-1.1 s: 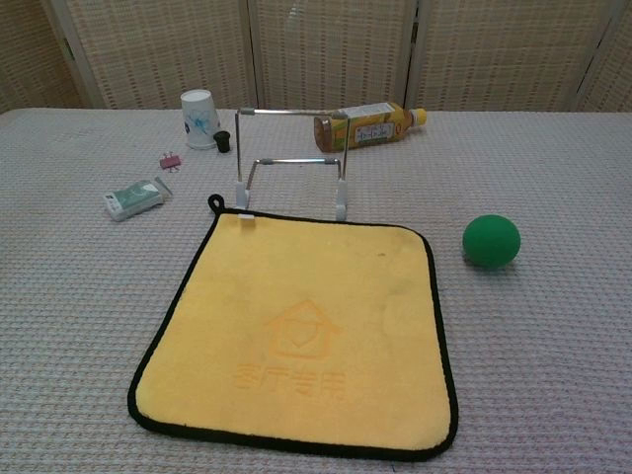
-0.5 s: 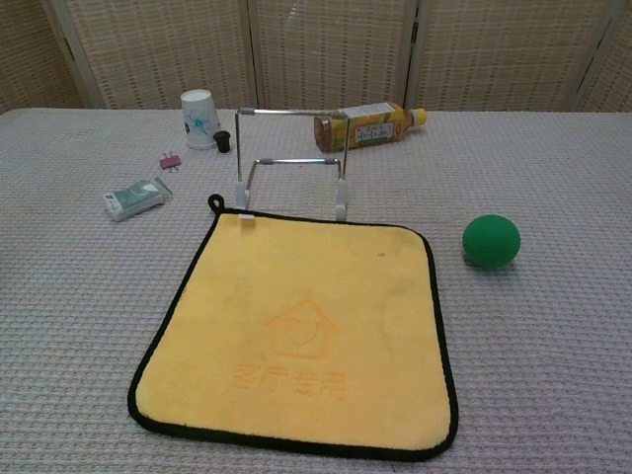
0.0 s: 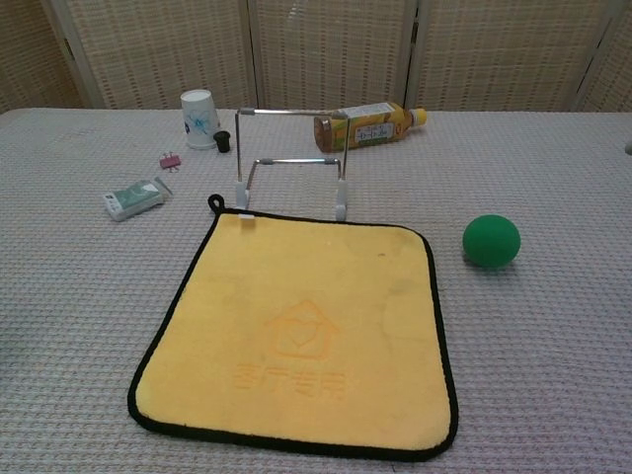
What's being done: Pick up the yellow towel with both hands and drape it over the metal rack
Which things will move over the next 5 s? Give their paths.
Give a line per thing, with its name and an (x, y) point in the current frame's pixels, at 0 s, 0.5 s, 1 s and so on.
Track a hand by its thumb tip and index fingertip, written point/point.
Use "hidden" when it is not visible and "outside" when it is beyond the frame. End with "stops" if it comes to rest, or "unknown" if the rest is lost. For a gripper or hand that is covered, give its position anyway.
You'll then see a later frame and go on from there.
left robot hand: outside (46, 367)/(70, 308) (100, 399)/(137, 354) (141, 425)/(178, 382) (139, 429)/(175, 386) (151, 416)/(180, 376) (168, 395)/(184, 372) (173, 391)/(184, 370) (171, 393)/(181, 372) (170, 394)/(179, 373) (169, 386)/(178, 366)
right robot hand: (630, 252)/(626, 150) (620, 301)/(555, 202) (608, 321)/(530, 227) (602, 331)/(525, 242) (603, 334)/(527, 245) (608, 330)/(533, 241) (601, 333)/(527, 248) (537, 387)/(475, 320) (475, 441)/(422, 388) (443, 452)/(399, 410) (421, 438)/(395, 409)

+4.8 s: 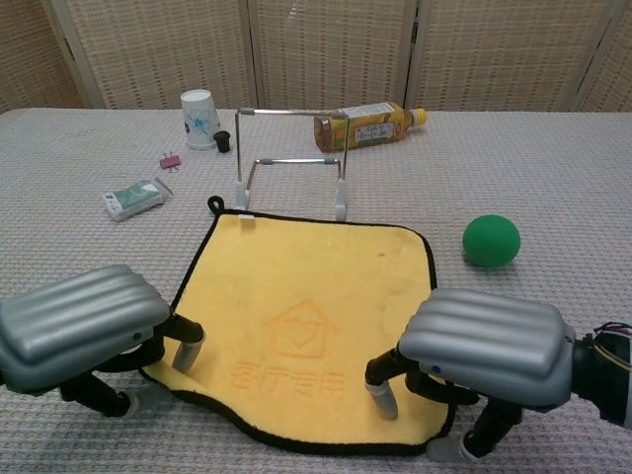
yellow towel with dark backing: (301, 331) (298, 319) (294, 265) (303, 157) (301, 103) (296, 97) (286, 109) (280, 113) (280, 155) (279, 163) (279, 163)
left robot hand: (170, 393)/(179, 372) (168, 376)/(178, 357) (179, 250)/(183, 227) (197, 86)/(188, 65) (206, 1)/(194, 0) (209, 1)/(197, 0) (207, 6)/(197, 0) (204, 20)/(199, 0) (211, 48)/(214, 11) (205, 56)/(204, 3) (148, 71)/(159, 0)
right robot hand: (428, 450)/(391, 417) (411, 419)/(400, 397) (384, 285)/(383, 262) (377, 108)/(383, 78) (368, 11)/(378, 0) (361, 4)/(369, 0) (355, 26)/(359, 2) (348, 32)/(351, 9) (355, 55)/(346, 1) (379, 63)/(361, 0) (455, 85)/(421, 14)

